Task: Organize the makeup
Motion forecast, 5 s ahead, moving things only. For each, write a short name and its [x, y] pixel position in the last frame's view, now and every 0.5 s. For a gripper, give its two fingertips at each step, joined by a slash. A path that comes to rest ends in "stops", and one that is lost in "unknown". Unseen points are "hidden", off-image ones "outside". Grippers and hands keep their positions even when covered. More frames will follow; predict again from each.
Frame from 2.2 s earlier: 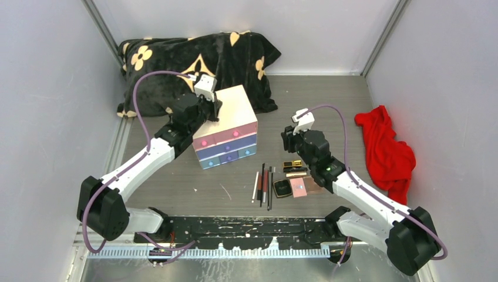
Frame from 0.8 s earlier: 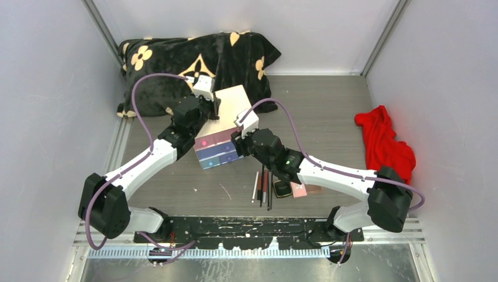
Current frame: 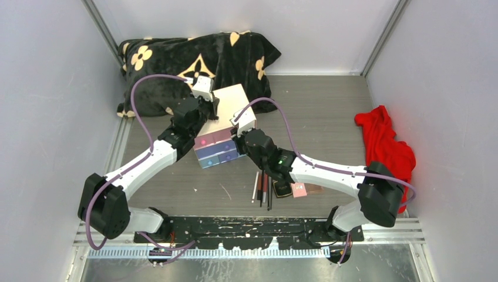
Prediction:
robot's right gripper: [234, 133]/[238, 131] [237, 135]/[240, 132] [246, 141]/[246, 141] [240, 137]/[244, 135] [235, 137]/[239, 134] [233, 136]/[239, 133] [235, 136]/[235, 136] [235, 136]/[244, 132] [229, 134]/[238, 130] [233, 136]/[237, 134] [244, 135]/[244, 135]

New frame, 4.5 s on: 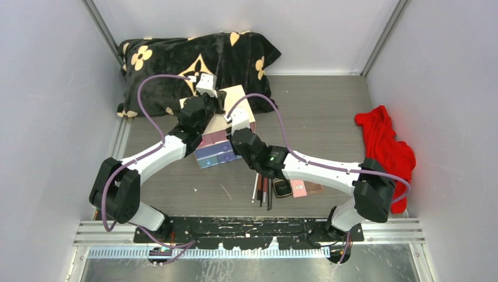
robot's right gripper: [233, 136]/[237, 134] [244, 135]/[245, 135] [240, 141]/[250, 137] [231, 136]/[240, 132] [234, 135]/[235, 134] [233, 135]/[241, 131] [234, 134]/[244, 129] [237, 133]/[237, 133] [234, 134]/[250, 125] [234, 123]/[246, 117] [235, 131]/[247, 125]

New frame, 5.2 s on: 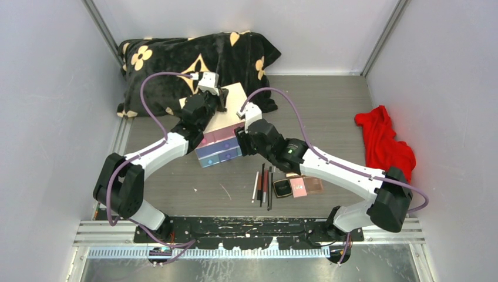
robot's right gripper: [239, 141]/[250, 135] [236, 141]/[246, 135] [233, 135]/[243, 130] [231, 132]/[238, 129] [233, 134]/[241, 130] [234, 135]/[242, 131] [233, 133]/[242, 129] [237, 133]/[238, 133] [236, 133]/[241, 131] [236, 131]/[249, 125] [233, 132]/[244, 126]

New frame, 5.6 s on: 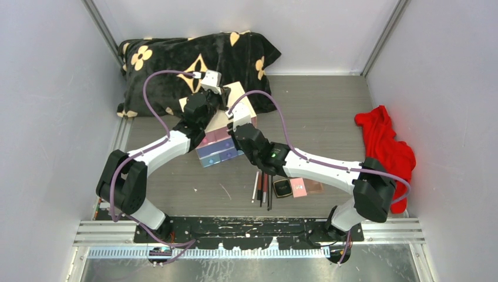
robot's right gripper: [234, 130]/[239, 128] [235, 130]/[239, 128] [242, 134]/[243, 133] [243, 140]/[251, 136] [235, 137]/[244, 132] [233, 132]/[241, 127] [236, 131]/[241, 129] [236, 132]/[241, 129] [246, 135]/[246, 135] [242, 138]/[252, 132] [234, 137]/[244, 130]

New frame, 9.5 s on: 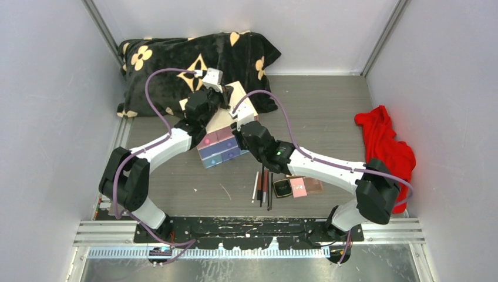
robot's right gripper: [237, 131]/[241, 128] [247, 131]/[248, 130] [244, 133]/[252, 129] [237, 132]/[245, 128] [234, 132]/[241, 127] [239, 132]/[240, 131] [237, 130]/[245, 126] [236, 127]/[243, 124] [237, 128]/[241, 126] [238, 129]/[242, 127] [248, 130]/[248, 130]

